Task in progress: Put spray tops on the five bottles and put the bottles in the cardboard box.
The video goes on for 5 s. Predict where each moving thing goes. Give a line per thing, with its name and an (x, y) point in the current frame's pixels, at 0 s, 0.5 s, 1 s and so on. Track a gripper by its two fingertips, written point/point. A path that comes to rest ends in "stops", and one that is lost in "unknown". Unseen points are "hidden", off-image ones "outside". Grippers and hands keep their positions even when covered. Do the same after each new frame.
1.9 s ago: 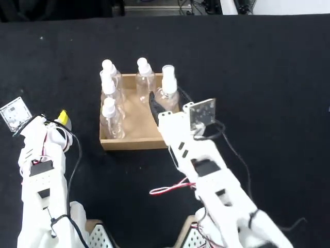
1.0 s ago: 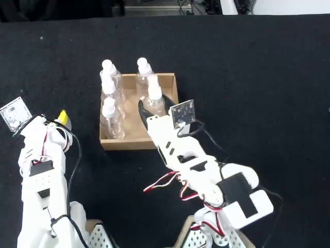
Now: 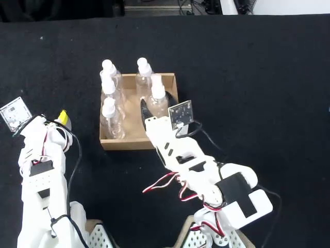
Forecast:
clear plastic bottle: (157, 106) (157, 103) (146, 117) (148, 121) (148, 121) (147, 122) (146, 122) (151, 119) (153, 119) (154, 119) (159, 117)
white spray top with tube: (158, 90) (179, 86) (180, 90) (180, 90) (180, 90) (180, 90) (179, 91) (180, 91) (181, 91) (183, 90) (188, 88)
right gripper: (142, 99)/(166, 91) (143, 98)/(178, 90) (145, 95)/(164, 87) (153, 88)/(171, 91) (138, 102)/(156, 106) (139, 107)/(157, 117) (142, 109)/(158, 122) (145, 109)/(159, 123) (146, 110)/(159, 123) (148, 110)/(160, 123) (153, 108)/(165, 123)

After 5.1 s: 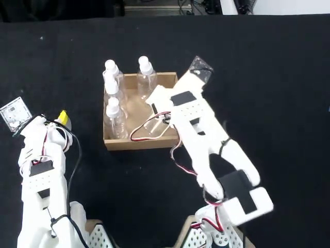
clear plastic bottle: (160, 117) (176, 102) (238, 101) (280, 103) (286, 102) (282, 109) (283, 112) stops
white spray top with tube: (189, 87) (198, 84) (206, 98) stops
right gripper: (154, 108)/(167, 122) (169, 94)/(186, 107) (230, 88)/(251, 99) (270, 94)/(292, 103) (274, 92)/(298, 101) (274, 97)/(298, 108) (273, 99)/(303, 112) (284, 89)/(318, 106) (282, 67)/(320, 83) (245, 58)/(278, 64) (212, 73)/(231, 73)

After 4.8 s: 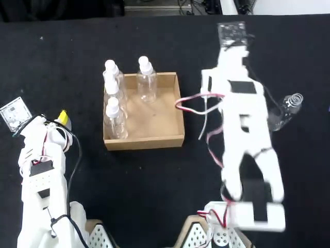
left gripper: (61, 112)/(64, 110) (63, 112)/(67, 110) (65, 112)/(69, 110) (65, 112)/(69, 110) (65, 112)/(69, 110) (67, 114)/(70, 113) stops
right gripper: (214, 70)/(236, 70) (207, 77)/(224, 77) (202, 84)/(213, 84) (211, 75)/(221, 76) (256, 32)/(266, 34) (325, 39)/(329, 43) (326, 58)/(329, 63) (324, 56)/(329, 60) (326, 42)/(329, 46) (329, 30)/(329, 35) (329, 30)/(329, 35)

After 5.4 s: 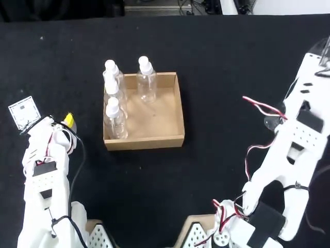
clear plastic bottle: (284, 113) (284, 113) (284, 113) hidden hidden hidden (284, 113) (284, 113) (284, 113) (283, 111) (263, 108)
white spray top with tube: hidden hidden (304, 84) (303, 88) (302, 90) hidden (299, 94) (300, 94) (300, 94) (297, 92) (273, 89)
right gripper: (325, 39)/(329, 44) (312, 56)/(321, 60) (302, 69)/(313, 74) (300, 73)/(313, 78) (294, 79)/(317, 86) (279, 88)/(323, 101) (277, 95)/(317, 111) (279, 98)/(314, 117) (279, 97)/(307, 113) (277, 95)/(300, 105) (255, 93)/(279, 100)

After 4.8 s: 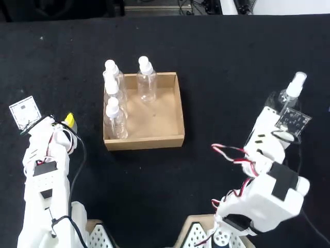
clear plastic bottle: (282, 109) (238, 106) (193, 103) (164, 103) (159, 106) (158, 109) (158, 111) (158, 110) (157, 109) (158, 109) (162, 110)
white spray top with tube: (293, 89) (246, 88) (195, 86) (163, 86) (161, 88) (159, 94) (158, 96) (157, 95) (156, 94) (157, 94) (161, 94)
right gripper: (275, 92)/(300, 102) (229, 93)/(253, 96) (180, 94)/(204, 89) (150, 98)/(172, 89) (145, 100)/(168, 93) (145, 104)/(167, 96) (145, 107)/(167, 99) (144, 106)/(166, 98) (143, 105)/(164, 97) (144, 105)/(166, 97) (149, 104)/(174, 95)

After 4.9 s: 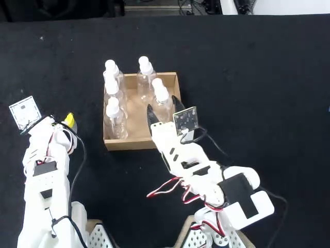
left gripper: (68, 114)/(71, 113) (68, 114)/(71, 113) (68, 114)/(71, 113) (68, 114)/(71, 113) (68, 114)/(71, 113) (68, 114)/(71, 113) (68, 114)/(71, 113) (66, 116)/(69, 114) (57, 122)/(60, 120) (61, 126)/(65, 125) (74, 145)/(78, 144)
right gripper: (149, 104)/(173, 95) (149, 104)/(180, 94) (150, 105)/(186, 95) (151, 107)/(188, 98) (150, 103)/(188, 94) (149, 98)/(187, 89) (145, 98)/(184, 87) (149, 89)/(189, 77) (166, 94)/(195, 86) (191, 124)/(198, 125) (202, 145)/(207, 145)

